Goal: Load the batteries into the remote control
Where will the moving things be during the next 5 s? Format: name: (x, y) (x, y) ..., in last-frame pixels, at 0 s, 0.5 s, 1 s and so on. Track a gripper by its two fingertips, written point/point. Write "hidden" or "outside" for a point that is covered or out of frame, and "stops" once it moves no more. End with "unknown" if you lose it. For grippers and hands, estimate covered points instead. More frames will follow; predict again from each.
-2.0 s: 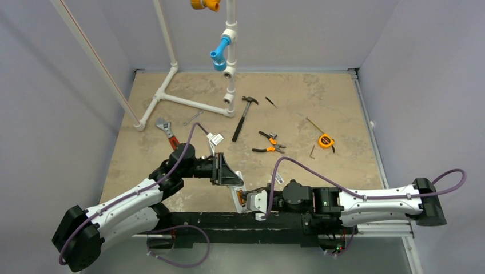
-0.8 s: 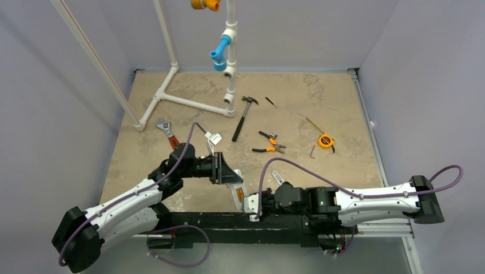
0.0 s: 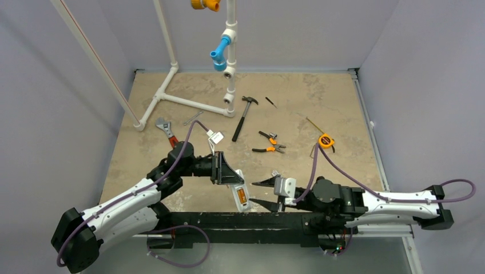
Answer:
robot's right gripper: (248, 198)/(250, 187) (244, 198)/(251, 187) (241, 196)/(247, 188) (242, 191)/(247, 186) (240, 192)/(246, 187) (242, 189)/(244, 188) (239, 188)/(242, 186) (246, 185)/(257, 175) (273, 153)/(288, 150) (270, 172)/(281, 169) (271, 177)/(281, 174)

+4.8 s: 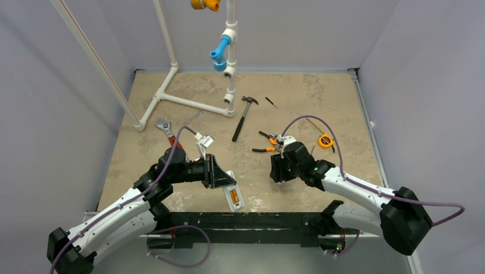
robot's right gripper: (271, 175)/(280, 172) (271, 177)/(281, 174) (273, 181)/(281, 180) (264, 186)/(272, 184) (253, 181)/(261, 178) (251, 175)/(260, 172) (258, 169)/(267, 167) (258, 169)/(268, 166) (265, 176)/(274, 174) (265, 182)/(274, 180) (269, 184)/(274, 181)

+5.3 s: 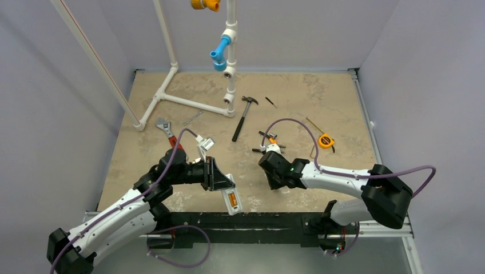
white remote control: (231, 194) (237, 185) (241, 176) (243, 171) (242, 172) (242, 171) (241, 171) (241, 171) (243, 172) (245, 171) (246, 168)
white battery cover: hidden (269, 169) (255, 171) (246, 173) (245, 173) (245, 174) (245, 174) (244, 174) hidden (248, 174) (249, 172)
orange battery: (233, 200) (239, 189) (245, 181) (248, 177) (247, 178) hidden hidden hidden hidden hidden hidden
robot's left gripper: (233, 184)/(235, 184) (238, 174)/(239, 174) (241, 163)/(242, 162) (241, 161)/(243, 160) (241, 162)/(242, 161) (241, 162)/(242, 161) (240, 162)/(242, 161) (241, 162)/(242, 161) (242, 163)/(243, 162) (243, 160)/(244, 159) (243, 158)/(244, 157)
robot's right gripper: (271, 183)/(273, 182) (270, 175)/(273, 174) (260, 179)/(262, 177) (251, 180)/(253, 179) (250, 179)/(252, 178) (248, 180)/(251, 178) (248, 180)/(250, 178) (246, 179)/(250, 176) (242, 178)/(253, 170) (251, 172)/(266, 165) (249, 172)/(260, 170)

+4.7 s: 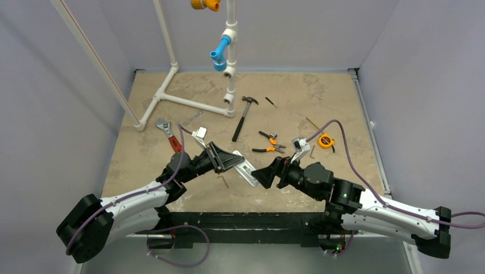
white remote control: (246, 169) (246, 168) (245, 167) (245, 168) (245, 169) (245, 170) (253, 166) (262, 161) hidden (259, 183) (260, 185)
robot's left gripper: (243, 159)/(244, 158) (243, 158)/(244, 157) (243, 158)/(243, 157) (242, 157)/(243, 156) (243, 158)/(244, 157) (243, 158)/(243, 157) (240, 159)/(243, 155) (217, 167)/(230, 163) (209, 168)/(224, 165) (207, 168)/(222, 164) (195, 167)/(213, 164)
robot's right gripper: (252, 173)/(265, 168) (248, 172)/(257, 171) (250, 173)/(254, 173) (249, 172)/(253, 172) (247, 174)/(251, 173) (245, 174)/(247, 173) (249, 176)/(251, 175) (265, 171)/(268, 171) (268, 179)/(271, 178) (261, 189)/(268, 185) (247, 187)/(265, 177)

